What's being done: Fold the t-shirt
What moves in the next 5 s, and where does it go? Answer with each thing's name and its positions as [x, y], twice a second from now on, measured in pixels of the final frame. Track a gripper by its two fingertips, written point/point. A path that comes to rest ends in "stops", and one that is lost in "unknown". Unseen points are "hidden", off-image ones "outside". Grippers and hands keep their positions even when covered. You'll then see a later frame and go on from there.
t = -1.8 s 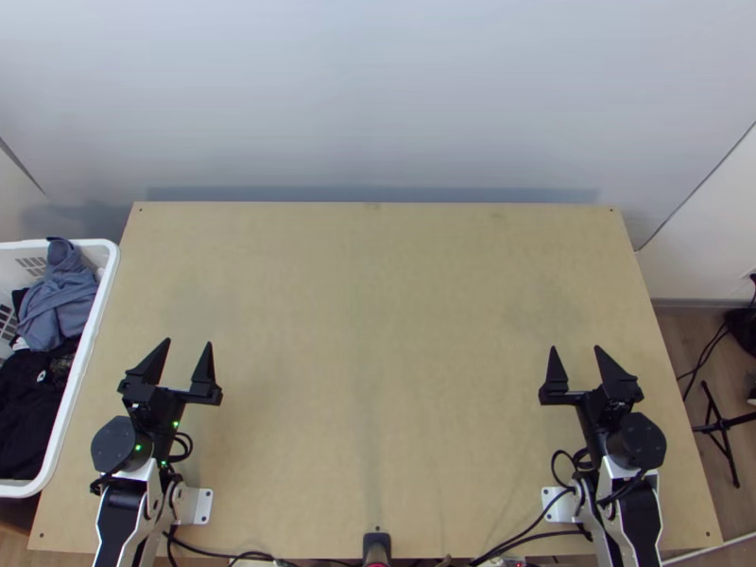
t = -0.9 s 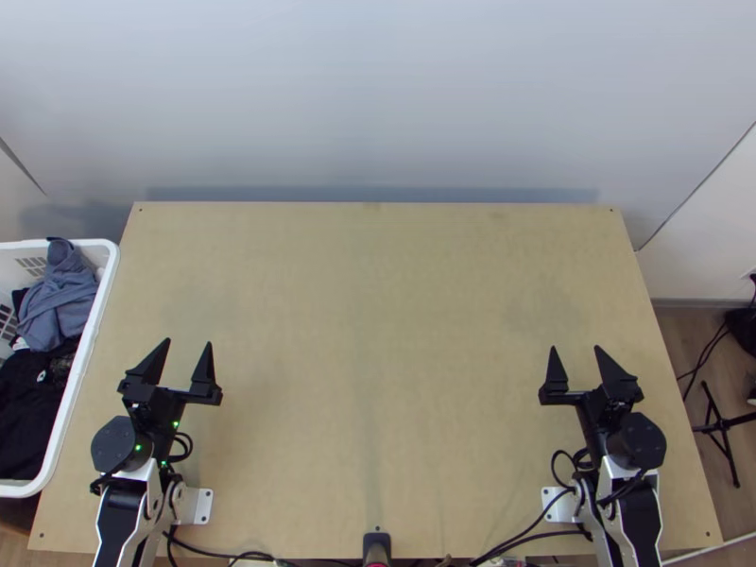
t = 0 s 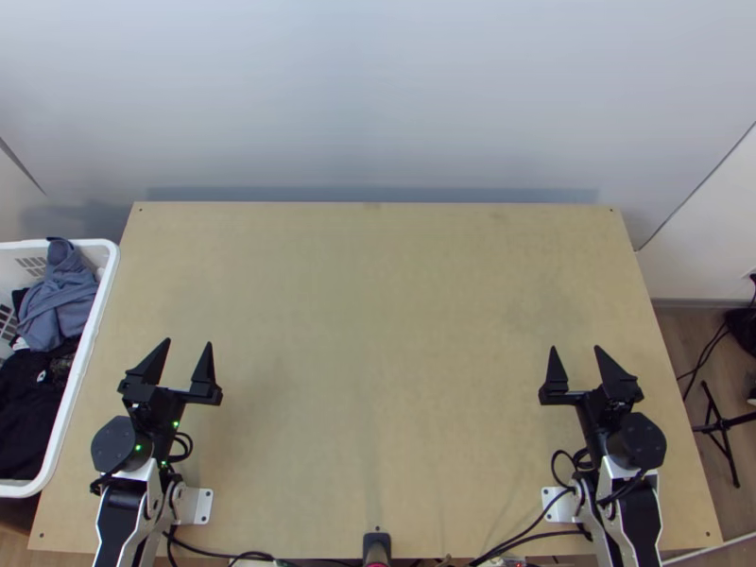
robot's left gripper: [177, 343]/[219, 349] [179, 344]/[219, 349] [178, 345]/[217, 347] [159, 345]/[199, 342] [147, 331]/[190, 329] [133, 262]/[179, 257] [142, 164]/[187, 157] [128, 161]/[172, 150] [67, 203]/[107, 189] [54, 224]/[91, 211] [45, 240]/[81, 228]
robot's right gripper: [548, 347]/[595, 346] [548, 347]/[595, 346] [546, 347]/[592, 346] [554, 344]/[601, 345] [571, 301]/[622, 303] [584, 207]/[640, 210] [550, 169]/[602, 169] [519, 164]/[568, 161] [484, 174]/[532, 169] [479, 188]/[525, 184] [480, 198]/[525, 194]

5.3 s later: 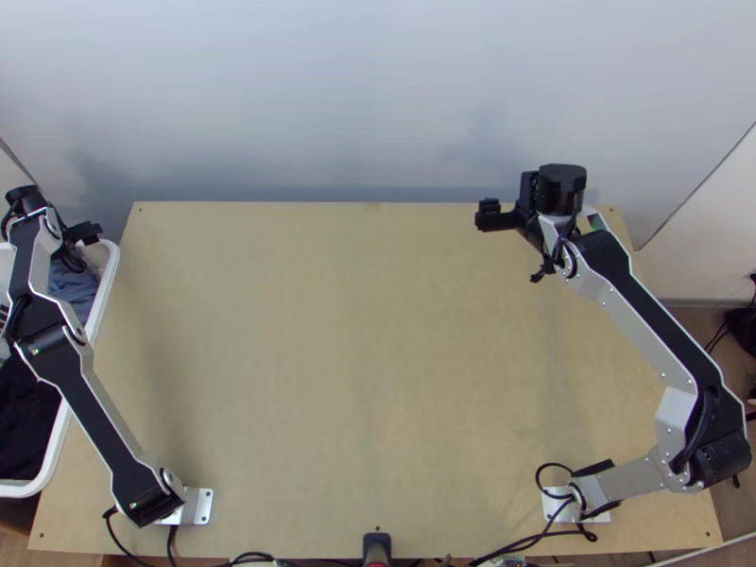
blue t-shirt: [57, 300] [58, 300] [62, 287] [67, 271] [88, 246] [165, 232] [216, 253] [261, 274] [321, 285] [340, 297] [349, 310]
robot's left gripper: [52, 250]/[85, 240] [64, 254]/[64, 254] [32, 207]/[32, 207] [46, 150]/[46, 150] [104, 102]/[104, 102] [221, 96]/[221, 96] [342, 147]/[342, 147] [441, 201]/[441, 201] [523, 248]/[523, 248] [529, 293]/[551, 334] [462, 336]/[478, 384]
robot's right gripper: [482, 200]/[528, 195] [491, 205]/[536, 200] [488, 206]/[534, 201] [490, 201]/[536, 197] [494, 207]/[541, 203] [504, 228]/[550, 226] [526, 243]/[573, 244] [548, 260]/[593, 268] [562, 281]/[605, 292] [584, 285]/[626, 301] [579, 279]/[621, 294]

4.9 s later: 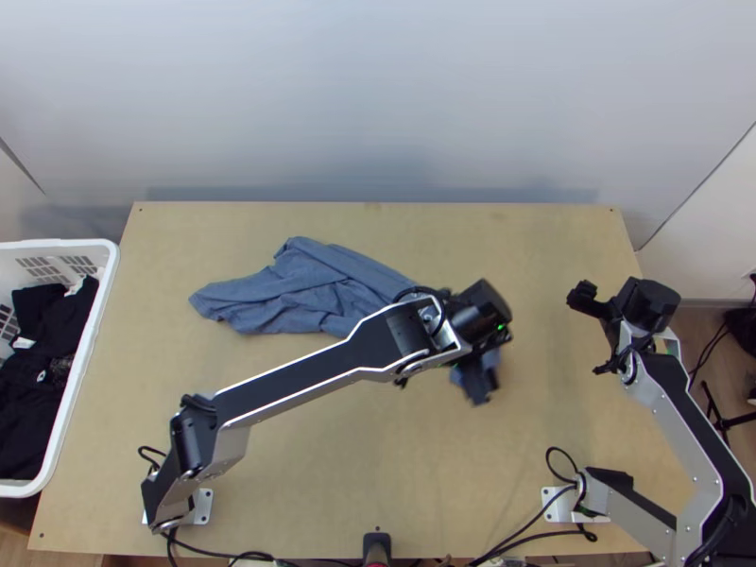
blue t-shirt: [348, 309] [350, 311] [350, 311] [350, 311] [350, 311] [351, 310] [354, 309] [354, 302] [356, 298] [360, 296] [365, 295]
robot's left gripper: [475, 323]/[493, 371] [409, 326]/[432, 370] [336, 300]/[368, 333] [303, 306]/[338, 333] [276, 308]/[313, 331] [261, 309]/[299, 330] [248, 310]/[286, 328] [228, 334]/[264, 356] [239, 317]/[269, 341] [264, 317]/[285, 347] [274, 319]/[276, 322]
robot's right gripper: [581, 280]/[623, 295] [542, 294]/[584, 302] [519, 341]/[560, 336] [493, 372]/[530, 363] [479, 359]/[514, 352] [484, 353]/[498, 349] [502, 341]/[502, 341] [504, 302]/[504, 301] [503, 296]/[503, 296] [512, 294]/[512, 294] [518, 291]/[518, 291]

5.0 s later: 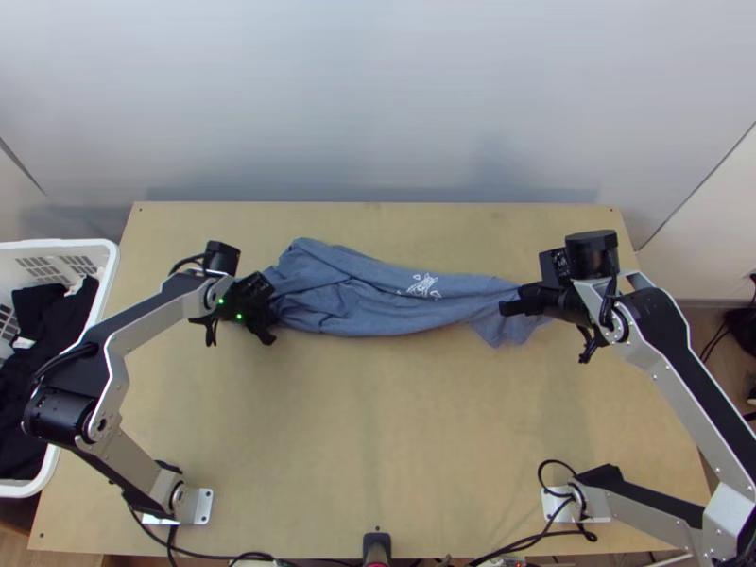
blue t-shirt: [365, 295] [374, 298] [338, 268] [345, 270] [362, 281] [372, 287] [373, 287] [375, 287] [383, 291] [393, 296] [378, 278]
robot's left gripper: [274, 319]/[276, 322] [261, 280]/[261, 280] [186, 194]/[186, 194] [173, 236]/[199, 229] [236, 296]/[262, 305] [274, 325]/[301, 340] [281, 313]/[310, 327] [288, 319]/[310, 330] [305, 321]/[305, 321] [292, 246]/[292, 246] [219, 230]/[238, 214]
robot's right gripper: [518, 291]/[518, 291] [521, 284]/[521, 284] [531, 263]/[531, 263] [530, 269]/[530, 269] [526, 275]/[526, 275] [525, 277]/[525, 277] [530, 281]/[530, 281] [533, 280]/[533, 280] [539, 282]/[539, 282] [535, 279]/[535, 279] [529, 279]/[529, 279]

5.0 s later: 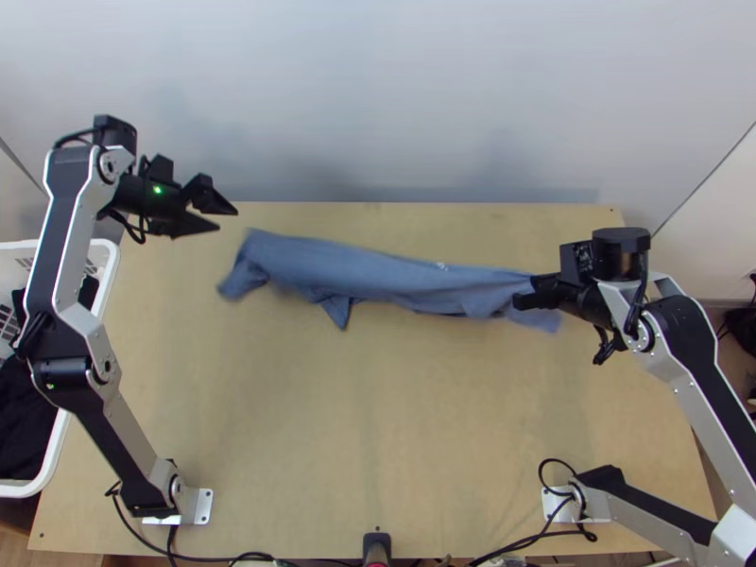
blue t-shirt: [378, 278] [380, 282] [381, 282] [382, 282] [386, 280] [395, 274] [403, 268] [402, 264] [399, 261] [406, 352] [397, 355]
robot's left gripper: [219, 230]/[238, 214] [237, 271]/[264, 256] [253, 304]/[286, 302] [272, 300]/[305, 298] [289, 308]/[305, 307] [289, 306]/[289, 306] [256, 220]/[256, 220] [173, 159]/[173, 159] [64, 160]/[64, 160] outside [86, 254]/[86, 254]
robot's right gripper: [529, 279]/[529, 279] [527, 281]/[527, 281] [528, 282]/[528, 282] [531, 283]/[531, 283] [534, 286]/[534, 286] [535, 285]/[535, 285] [567, 238]/[567, 238] [646, 144]/[646, 144] outside outside [716, 217]/[716, 217]

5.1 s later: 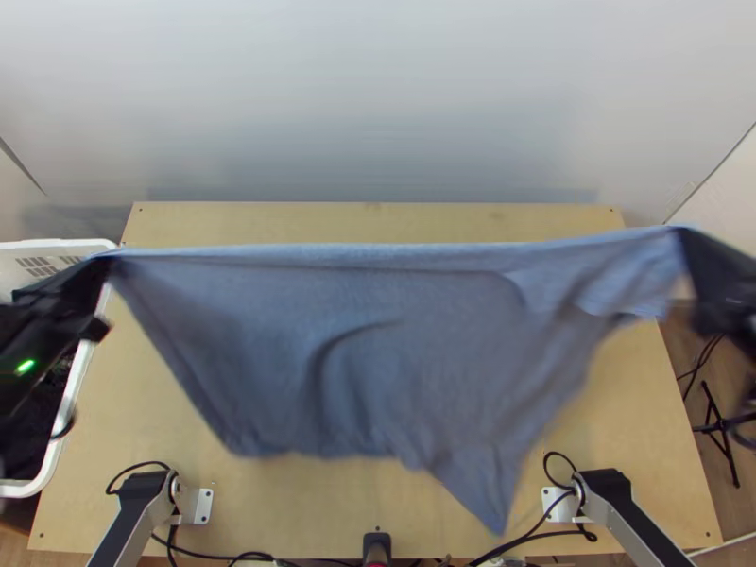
blue t-shirt: [395, 350] [373, 345] [374, 337] [376, 319] [378, 294] [378, 300] stops
robot's left gripper: [110, 251]/[110, 251] [172, 251]/[172, 251] [202, 235]/[202, 235] [227, 197]/[227, 197] [235, 187]/[235, 187] [238, 209]/[238, 209] [228, 220]/[250, 220] [218, 222]/[250, 221] [230, 223]/[261, 223] [240, 223]/[269, 220] [256, 221]/[258, 221]
robot's right gripper: [672, 220]/[672, 220] [553, 249]/[553, 249] [513, 241]/[513, 241] [501, 196]/[501, 196] [493, 176]/[493, 176] [489, 200]/[489, 200] [484, 212]/[503, 212] [481, 211]/[516, 213] [480, 216]/[513, 218] [472, 199]/[504, 200] [472, 206]/[476, 206]

